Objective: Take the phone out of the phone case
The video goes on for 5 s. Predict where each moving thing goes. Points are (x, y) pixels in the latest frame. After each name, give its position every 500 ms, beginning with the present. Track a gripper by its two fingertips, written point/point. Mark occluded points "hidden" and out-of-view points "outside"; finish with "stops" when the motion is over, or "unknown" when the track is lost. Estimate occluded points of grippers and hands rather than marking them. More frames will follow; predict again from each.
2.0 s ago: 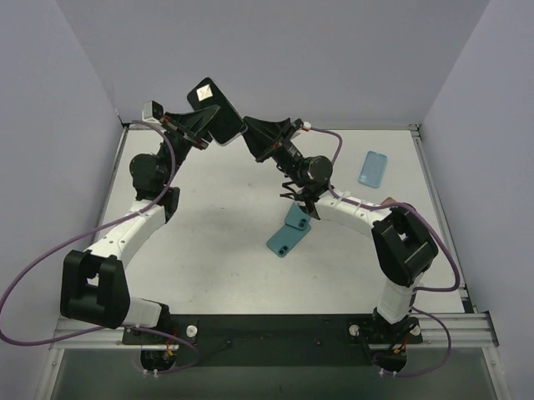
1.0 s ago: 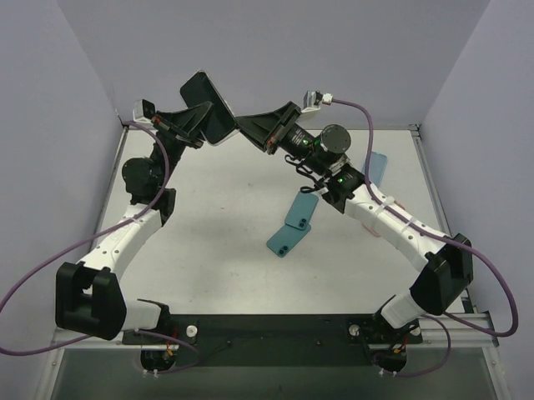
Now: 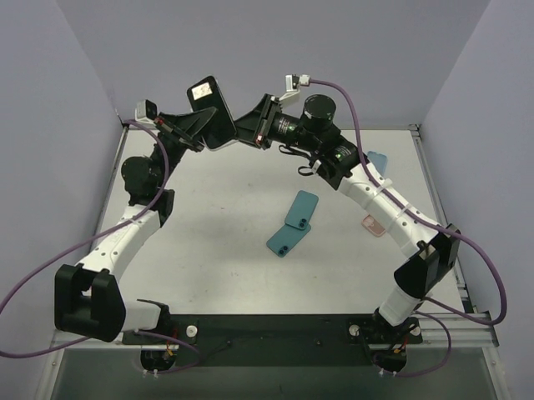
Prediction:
black phone: (212, 113) (242, 149) (247, 175) (270, 187) (261, 212) (254, 218) (247, 217) stops
clear phone case: (212, 113) (243, 149) (248, 175) (271, 187) (262, 212) (255, 218) (248, 217) stops
robot's left gripper: (220, 110)/(218, 108) (251, 148)/(246, 138) (257, 182)/(252, 167) (244, 198)/(240, 185) (237, 213)/(244, 200) (237, 229)/(249, 216) (234, 232)/(248, 221) (234, 230)/(247, 220) (234, 226)/(247, 215) stops
robot's right gripper: (218, 134)/(219, 136) (249, 164)/(250, 166) (256, 185)/(258, 187) (273, 196)/(275, 198) (266, 221)/(269, 221) (258, 227)/(261, 227) (253, 228)/(256, 228) (248, 227)/(251, 226) (250, 227)/(254, 226) (252, 228)/(255, 227) (265, 231)/(268, 230)

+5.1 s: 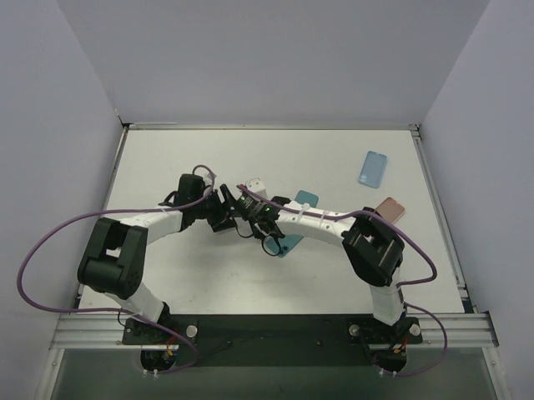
black phone: (249, 219) (249, 220) (249, 220) (249, 221) (248, 221) (245, 218) (238, 213) (234, 211) (240, 205) (246, 202) (251, 206)
clear phone case: (249, 219) (249, 220) (249, 220) (249, 220) (249, 219) (249, 215) (255, 202) (284, 185) (322, 171) (336, 160) (337, 161)
robot's left gripper: (236, 224)/(249, 214) (238, 226)/(250, 216) (240, 227)/(250, 218) (248, 224)/(254, 221) (250, 222)/(250, 222) (245, 222)/(245, 221) (233, 217)/(234, 217) (228, 217)/(229, 217) (238, 203)/(239, 203) (242, 203)/(242, 203) (247, 209)/(248, 209)
robot's right gripper: (263, 231)/(266, 230) (260, 232)/(262, 231) (256, 232)/(259, 231) (255, 232)/(258, 231) (253, 231)/(256, 230) (252, 228)/(255, 228) (268, 209)/(271, 209) (283, 200)/(286, 200) (325, 181)/(327, 183) (331, 157)/(341, 170) (351, 161)/(370, 182)

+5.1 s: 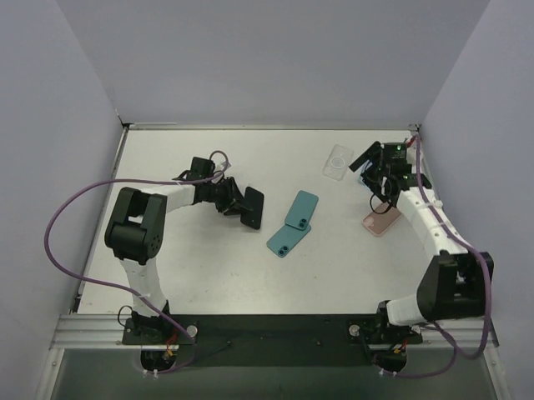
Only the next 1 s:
robot's left gripper: (247, 212)/(252, 209) (234, 222)/(252, 214) (212, 230)/(232, 226)
robot's right gripper: (353, 168)/(373, 189) (356, 207)/(380, 227) (358, 227)/(384, 246)

